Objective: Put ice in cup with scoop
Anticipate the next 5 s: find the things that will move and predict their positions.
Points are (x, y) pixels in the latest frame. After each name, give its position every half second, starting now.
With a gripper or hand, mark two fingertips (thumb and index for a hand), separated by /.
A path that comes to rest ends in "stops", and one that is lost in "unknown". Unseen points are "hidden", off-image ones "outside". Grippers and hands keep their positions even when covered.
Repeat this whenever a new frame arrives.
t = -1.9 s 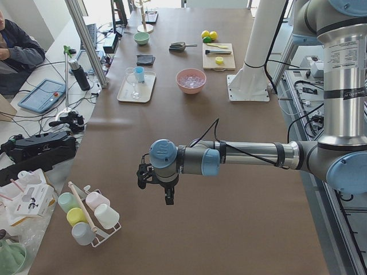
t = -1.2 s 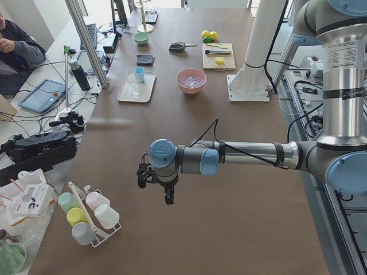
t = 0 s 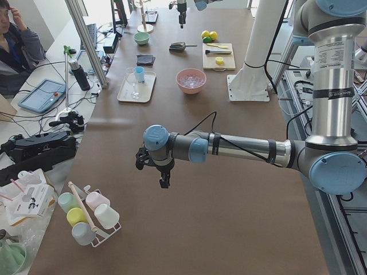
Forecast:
metal scoop: (180, 46) (180, 46) (180, 46) (180, 46) (180, 46) (180, 44) (179, 40) (177, 36) (180, 36) (183, 40) (186, 47)
human hand: (12, 14)/(10, 8) (13, 13)/(11, 8) (14, 13)/(12, 9) (16, 15)/(15, 10) (17, 16)/(16, 10) (16, 19)/(15, 14) (10, 29)/(7, 28) (5, 39)/(1, 40) outside outside outside
robot's left gripper: (168, 185)/(170, 166) (164, 155)/(171, 140) (168, 122)/(179, 111) (179, 108)/(192, 100) (180, 100)/(194, 94) (180, 98)/(194, 92) (180, 98)/(194, 93) (177, 100)/(191, 97) (180, 96)/(194, 95) (188, 97)/(201, 96) (188, 100)/(202, 99)
robot's right gripper: (184, 32)/(187, 28) (187, 44)/(191, 39) (191, 50)/(194, 45) (193, 52)/(195, 47) (194, 52)/(195, 51) (195, 49)/(195, 48) (193, 40)/(193, 39) (191, 35)/(189, 34) (188, 32)/(185, 31) (187, 29)/(184, 29) (189, 32)/(186, 33)

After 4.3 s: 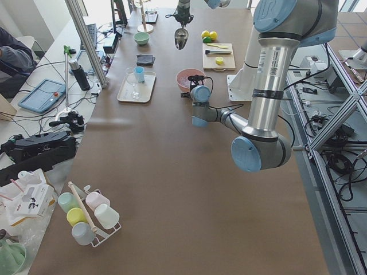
metal scoop: (181, 37) (184, 43) (187, 50) (190, 56) (190, 57) (189, 58) (189, 61) (190, 64) (190, 66) (189, 69) (188, 71)
robot's right gripper: (187, 29)/(184, 29) (187, 31)/(184, 31) (191, 35)/(188, 35) (193, 41)/(190, 41) (192, 40)/(189, 40) (192, 41)/(190, 41) (193, 43)/(190, 43) (193, 46)/(190, 46) (194, 49)/(191, 50) (192, 53)/(190, 54) (193, 54)/(190, 54)

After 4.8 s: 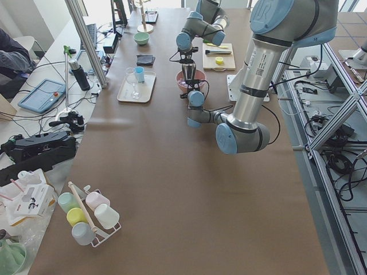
metal scoop: (189, 71) (187, 71) (186, 70) (186, 69) (186, 68) (186, 68) (185, 68) (185, 66) (185, 63) (181, 58) (165, 43)
robot's right gripper: (193, 54)/(190, 54) (192, 56)/(190, 56) (192, 58)/(190, 58) (193, 59)/(190, 58) (194, 59)/(191, 58) (193, 61)/(191, 60) (194, 61)/(191, 61) (195, 61)/(192, 60) (195, 62)/(192, 61) (192, 57)/(190, 56) (178, 47)/(176, 46)

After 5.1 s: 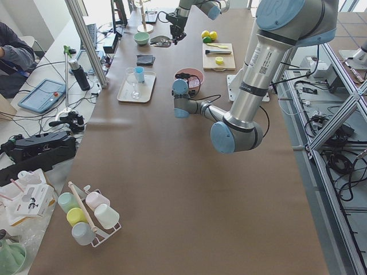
metal scoop: (163, 41) (161, 40) (158, 39) (155, 41) (153, 43) (152, 45) (151, 47) (152, 49) (153, 50) stops
robot's left gripper: (178, 95)/(191, 95) (175, 99)/(189, 98) (170, 105)/(184, 102) (157, 120)/(170, 116) (150, 134)/(163, 128) (146, 143)/(160, 136) (150, 163)/(162, 152) (156, 183)/(164, 165) (163, 194)/(167, 175) (170, 204)/(170, 183) (175, 211)/(173, 190)
robot's right gripper: (177, 47)/(175, 45) (174, 46)/(172, 44) (174, 43)/(172, 42) (173, 43)/(172, 41) (172, 45)/(172, 43) (172, 45)/(172, 44) (170, 47)/(170, 45) stops

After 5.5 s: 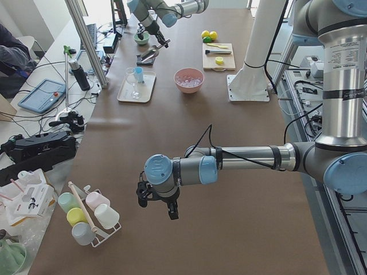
metal scoop: (151, 53) (158, 43) (164, 38) (169, 37) (173, 39) (175, 43) (176, 46) stops
robot's right gripper: (170, 49)/(169, 47) (174, 42)/(174, 40) (183, 38)/(182, 36) (186, 39)/(186, 37) (190, 44)/(190, 43) (192, 49)/(192, 47) (192, 51)/(192, 49) (191, 53)/(191, 51) (189, 54)/(190, 47) (181, 42)/(182, 36) (174, 18)/(175, 13)

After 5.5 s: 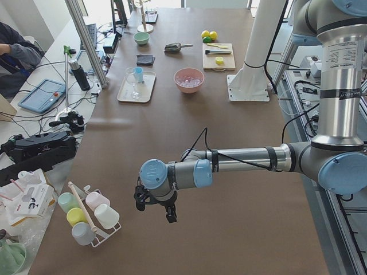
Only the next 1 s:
robot's right gripper: (175, 4)/outside (181, 5)/(181, 1) (183, 6)/(183, 2)

